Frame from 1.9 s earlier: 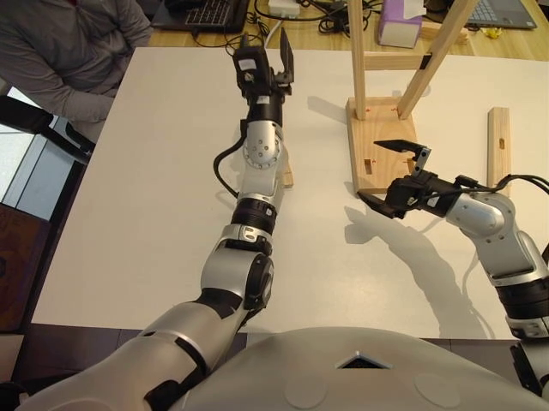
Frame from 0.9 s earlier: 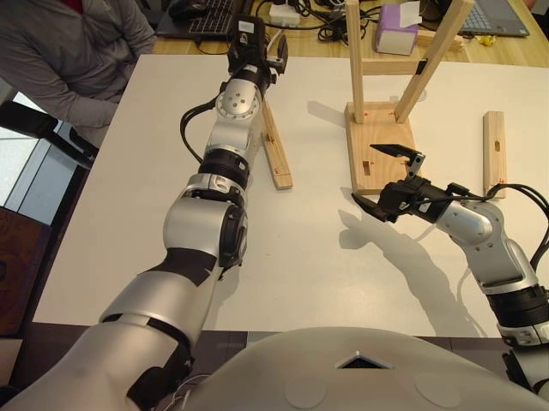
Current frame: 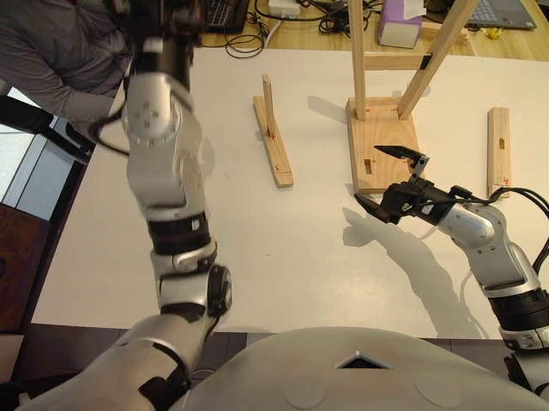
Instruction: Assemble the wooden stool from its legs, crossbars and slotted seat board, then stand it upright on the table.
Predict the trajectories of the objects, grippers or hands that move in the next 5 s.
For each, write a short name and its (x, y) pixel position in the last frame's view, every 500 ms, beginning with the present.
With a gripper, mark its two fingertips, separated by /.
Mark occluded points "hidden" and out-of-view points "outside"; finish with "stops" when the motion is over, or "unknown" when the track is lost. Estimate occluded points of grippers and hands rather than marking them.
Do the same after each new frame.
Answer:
wooden leg marked 3 with crossbar: (273, 135) (273, 135) (273, 135) (271, 135) (272, 135) (273, 135) (270, 132) (269, 128) (256, 106) (241, 80) (227, 47)
left gripper: (137, 3)/(197, 0) (214, 138)/(256, 134) (235, 128)/(274, 125) (235, 104)/(273, 101) (239, 115)/(276, 113) (256, 147)/(294, 149) (263, 161)/(291, 163) (260, 159)/(283, 159) (246, 143)/(270, 142) (229, 124)/(256, 122) (214, 98)/(244, 96)
right gripper: (353, 194)/(374, 146) (360, 194)/(380, 146) (356, 193)/(375, 144) (353, 192)/(372, 143) (351, 190)/(371, 142) (352, 185)/(375, 136) (348, 185)/(371, 136) (344, 187)/(366, 137) (353, 166)/(384, 118) (366, 140)/(407, 95) (380, 113)/(430, 72)

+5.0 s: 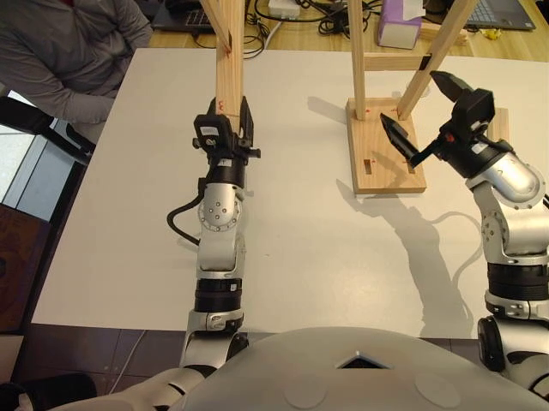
wooden leg marked 3 with crossbar: (227, 47) (291, 34) (332, 27) (343, 32) (356, 34) (370, 28) (384, 22) (414, 30) (395, 63) (370, 83) (356, 88)
left gripper: (214, 98)/(244, 96) (269, 57)/(303, 68) (305, 35)/(341, 54) (314, 41)/(350, 63) (312, 56)/(346, 80) (288, 77)/(320, 105) (265, 99)/(294, 131) (186, 43)/(216, 73) outside outside (365, 0)/(376, 1)
right gripper: (380, 113)/(430, 72) (365, 53)/(402, 40) (348, 20)/(378, 25) (337, 24)/(364, 30) (344, 21)/(367, 26) (365, 13)/(384, 16) (386, 5)/(401, 6) (406, 20)/(420, 25) (375, 89)/(392, 77) (363, 127)/(373, 103) (353, 132)/(363, 108)

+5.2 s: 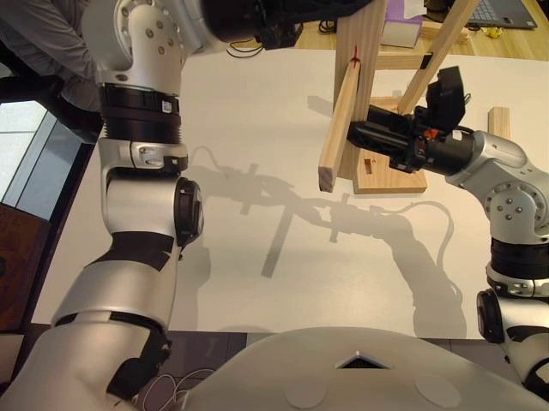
wooden leg marked 3 with crossbar: (352, 89) (355, 86) (313, 50) (283, 34) (287, 60) (288, 59) (315, 78) (319, 100) (341, 101) (355, 99) (355, 94)
left gripper: (365, 0)/(376, 1) (360, 0)/(369, 0) outside outside (240, 31)/(262, 18) (241, 22)/(264, 10) (273, 41)/(297, 30) (282, 66)/(302, 58) (310, 60)/(331, 57) (328, 55)/(349, 53) (328, 49)/(349, 48)
right gripper: (348, 131)/(359, 108) (347, 131)/(361, 104) (391, 149)/(411, 123) (418, 165)/(437, 146) (403, 170)/(409, 165) (386, 158)/(388, 156) (408, 155)/(410, 153) (408, 158)/(410, 156) (406, 162)/(407, 159) (402, 167)/(404, 164) (401, 170)/(402, 167)

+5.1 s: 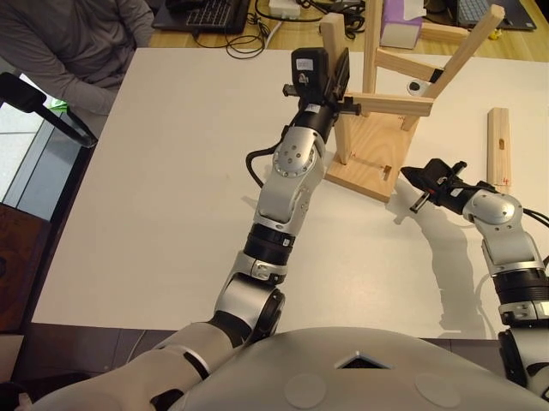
wooden leg marked 3 with crossbar: (353, 93) (346, 103) (333, 112) (336, 107) (342, 107) (345, 107) (335, 101) stops
slotted seat board with two legs: (392, 105) (387, 103) (372, 102) (381, 100) stops
left gripper: (327, 48)/(347, 47) (323, 63)/(346, 62) (306, 78)/(328, 76) (306, 75)/(328, 71) (314, 75)/(336, 72) (318, 76)/(341, 75) (300, 78)/(328, 80) (284, 4)/(347, 19) (127, 103)/(171, 90) (144, 92)/(187, 80) (155, 87)/(199, 77)
right gripper: (401, 170)/(402, 168) (401, 173)/(403, 170) (410, 170)/(411, 167) (408, 170)/(410, 167) (405, 169)/(407, 166) (403, 168)/(405, 165) (400, 172)/(403, 170) (403, 170)/(406, 167) (501, 147)/(528, 144) (501, 166)/(534, 166) (483, 152)/(517, 159)

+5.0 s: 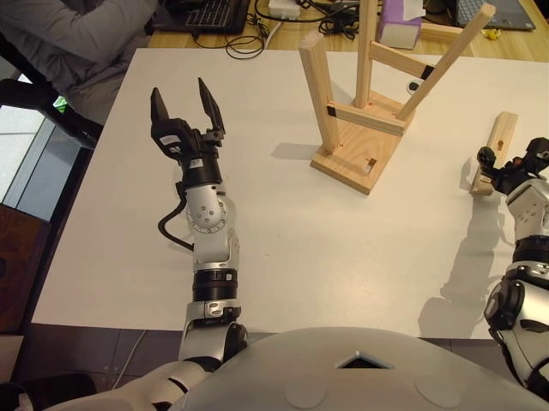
wooden leg marked 4: (495, 153) (502, 155) (510, 147) hidden (436, 4) (430, 4) hidden (383, 43) (393, 52) (405, 64) (413, 62)
left gripper: (155, 87)/(199, 77) (120, 61)/(172, 54) (30, 0)/(101, 0) outside outside outside outside (425, 0)/(448, 2) (431, 21)/(450, 32) (439, 48)/(453, 70) (433, 29)/(462, 60)
right gripper: (483, 152)/(517, 159) (486, 166)/(513, 171) (491, 169)/(515, 173) outside (396, 0)/(463, 0) (391, 0)/(460, 0) (393, 2)/(466, 0) outside outside (472, 0)/(485, 0) outside

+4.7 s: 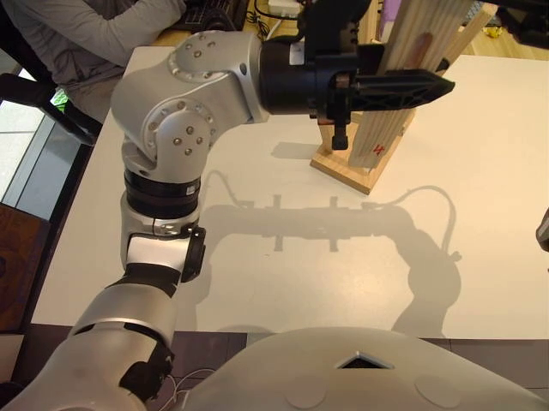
wooden leg marked 3 with crossbar: (335, 100) (335, 100) (335, 100) (335, 100) (373, 113) (392, 119) (403, 121) (404, 122) (400, 122) stops
slotted seat board with two legs: (384, 99) (384, 99) (384, 99) (384, 99) (393, 101) (398, 101) (400, 101) (397, 101) (391, 101) stops
wooden leg marked 4: (410, 69) (416, 58) (502, 30) (517, 49) (518, 89) (502, 116) (491, 125) (486, 119) (480, 110) stops
left gripper: (442, 58)/(455, 85) (427, 10)/(467, 43) (210, 0)/(246, 0) (271, 136)/(293, 143) (314, 160)/(336, 171) (337, 172)/(359, 184) (340, 169)/(362, 180) (339, 164)/(362, 175) stops
right gripper: (472, 0)/(485, 0) outside outside outside outside (534, 89)/(545, 94) (527, 92)/(539, 98) (509, 89)/(524, 95) (489, 83)/(508, 90) (478, 87)/(501, 94) (494, 74)/(527, 83)

